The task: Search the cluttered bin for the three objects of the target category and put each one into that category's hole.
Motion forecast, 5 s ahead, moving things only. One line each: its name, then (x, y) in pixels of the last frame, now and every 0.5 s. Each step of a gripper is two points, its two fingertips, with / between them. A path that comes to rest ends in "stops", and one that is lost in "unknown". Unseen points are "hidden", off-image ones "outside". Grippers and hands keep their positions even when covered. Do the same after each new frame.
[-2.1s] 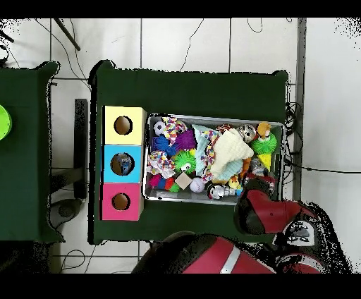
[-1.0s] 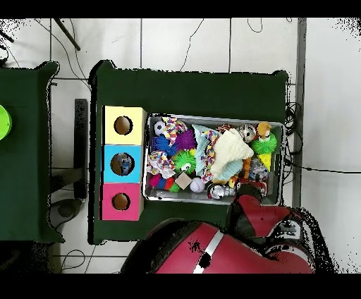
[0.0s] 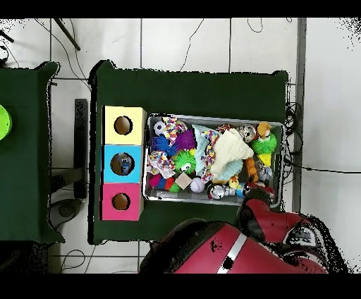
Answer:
orange plush toy: (252, 170) (252, 170) (252, 169) (255, 167) (257, 164) (258, 162) (258, 161) (258, 160) (256, 158) (254, 155) (253, 153)
blue toy in clear wrapper: (264, 172) (265, 172) (266, 172) (269, 170) (270, 167) (268, 166) (266, 165) (265, 164) (264, 163) (261, 162) (259, 160)
gripper: (259, 177)/(269, 180) (259, 178)/(269, 180) (260, 178)/(271, 181) (265, 176)/(276, 180) (264, 172)/(274, 176) (266, 169)/(275, 172) (271, 169)/(271, 169) (271, 169)/(271, 169) (266, 164)/(266, 164) (261, 161)/(261, 161) (254, 158)/(263, 161)

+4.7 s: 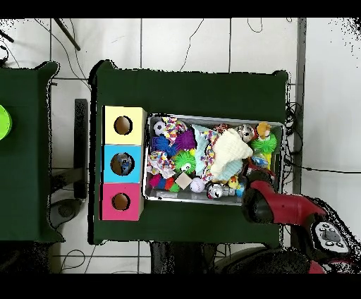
blue toy in clear wrapper: (260, 161) (258, 160) (256, 159) (255, 161) (254, 165) stops
gripper: (260, 160)/(261, 161) (251, 156)/(261, 159) (248, 153)/(257, 156) (243, 162)/(253, 166) (246, 169)/(257, 173) (246, 168)/(257, 172) (238, 171)/(248, 174) (235, 176)/(245, 179) (236, 174)/(245, 177) (234, 171)/(244, 174) (238, 169)/(247, 173)

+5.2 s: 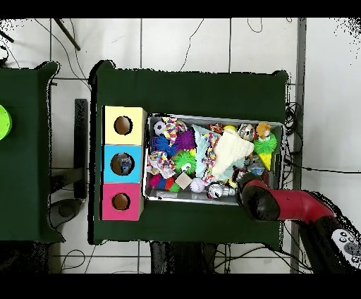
gripper: (240, 167)/(249, 171) (242, 163)/(252, 166) (241, 161)/(250, 165) (242, 162)/(252, 165) (244, 163)/(253, 167) (243, 160)/(252, 164) (244, 160)/(253, 163) (245, 160)/(254, 163) (245, 160)/(254, 163) (246, 159)/(256, 162) (249, 161)/(259, 163)

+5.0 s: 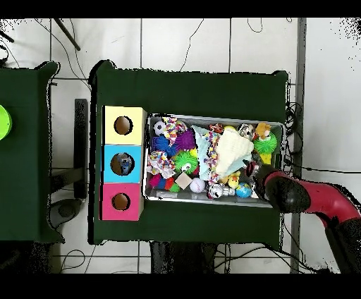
cream cloth: (233, 151) (233, 151) (234, 151) (234, 151) (234, 151) (233, 151) (223, 147) (216, 145) (212, 142) (209, 142) (205, 141)
light blue and polka-dot cloth: (209, 153) (209, 153) (210, 153) (210, 153) (210, 153) (209, 153) (202, 151) (196, 150) (193, 149) (191, 147) (189, 147)
yellow ball: (230, 132) (230, 132) (230, 132) (230, 132) (230, 132) (230, 132) (226, 131) (224, 130) (228, 136) (230, 139) (234, 145)
gripper: (250, 161)/(259, 163) (251, 160)/(260, 162) (250, 159)/(259, 161) (245, 161)/(254, 163) (244, 162)/(250, 163) (244, 162)/(250, 163) (221, 156)/(227, 156) (221, 154)/(228, 154) (218, 154)/(225, 153) (214, 157)/(222, 157) (210, 160)/(218, 160)

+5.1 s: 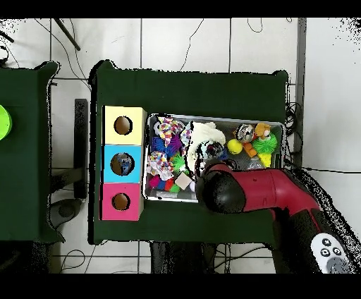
cream cloth: (204, 141) (225, 148) (230, 151) stops
light blue and polka-dot cloth: (189, 147) (201, 149) (202, 151) stops
yellow ball: (235, 147) (239, 153) stops
gripper: (210, 159)/(218, 159) (203, 164)/(215, 163) (203, 160)/(215, 160) (207, 161)/(220, 162) (238, 163)/(250, 165) (269, 174)/(279, 179) (262, 193)/(271, 200) (259, 197)/(267, 204) (259, 197)/(268, 204) (259, 196)/(267, 204) (262, 186)/(270, 193)

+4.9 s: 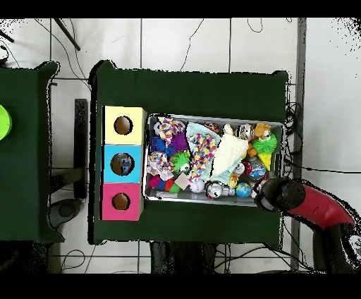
gripper: (261, 190)/(270, 197) (266, 181)/(275, 188) (281, 174)/(290, 182) (284, 173)/(294, 180) (280, 174)/(290, 181) (278, 171)/(287, 178) (271, 167)/(280, 174) (265, 164)/(274, 171) (258, 164)/(267, 171) (257, 163)/(265, 169) (257, 162)/(266, 168)

